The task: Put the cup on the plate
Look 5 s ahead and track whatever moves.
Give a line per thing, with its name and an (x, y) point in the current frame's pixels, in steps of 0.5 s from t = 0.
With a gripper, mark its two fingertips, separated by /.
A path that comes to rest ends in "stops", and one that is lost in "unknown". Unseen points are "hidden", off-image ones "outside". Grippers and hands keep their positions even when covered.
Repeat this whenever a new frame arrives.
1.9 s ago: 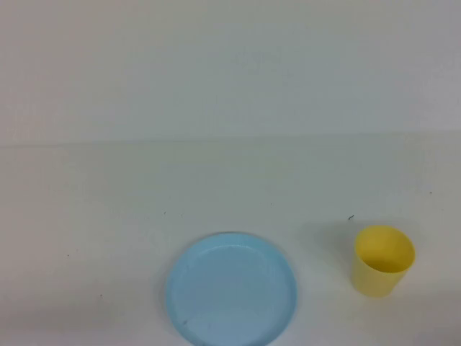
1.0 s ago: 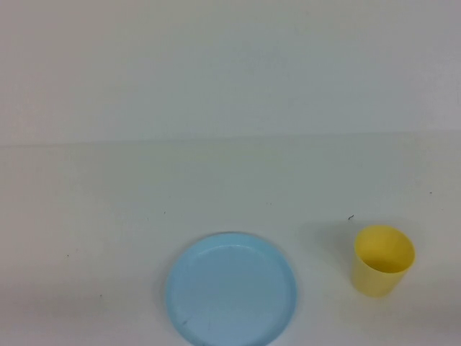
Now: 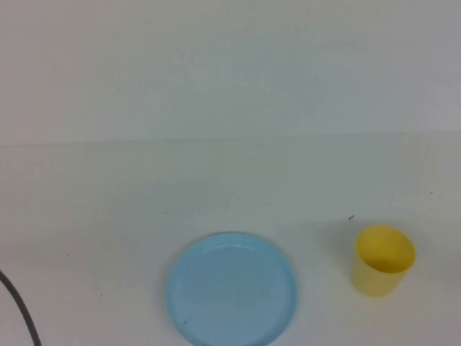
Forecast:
light blue plate: (231, 291) (231, 291) (231, 291) (231, 291) (231, 291) (231, 291) (243, 279) (277, 280) (284, 282) stops
robot's left gripper: outside (72, 245)/(76, 246) (138, 238)/(157, 244) (158, 240)/(179, 251) (168, 277)/(183, 283) (168, 278)/(183, 284) (198, 244)/(198, 244) (236, 238)/(236, 238) (213, 181)/(221, 184) (97, 96)/(97, 96) (34, 160)/(34, 160)
robot's right gripper: outside outside outside outside outside outside outside outside outside (420, 226)/(441, 218) (399, 252)/(419, 240)

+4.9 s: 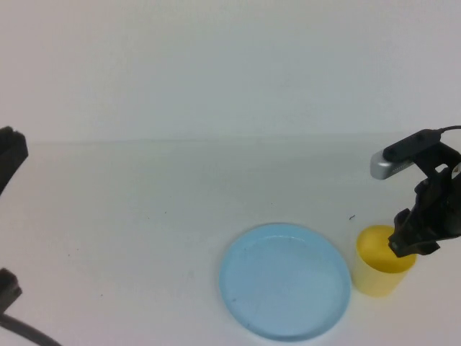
yellow cup: (382, 260) (389, 262) (348, 217) (280, 258) (280, 261) (281, 264) stops
robot's left gripper: (27, 142)/(27, 142) (36, 186)/(36, 186) outside outside outside outside outside outside outside outside outside
robot's right gripper: (393, 253)/(412, 241) (399, 251)/(408, 246) (365, 206)/(367, 205) (292, 240)/(294, 239) (292, 257)/(301, 250) (296, 206)/(319, 196) (411, 171)/(412, 171) outside outside outside outside

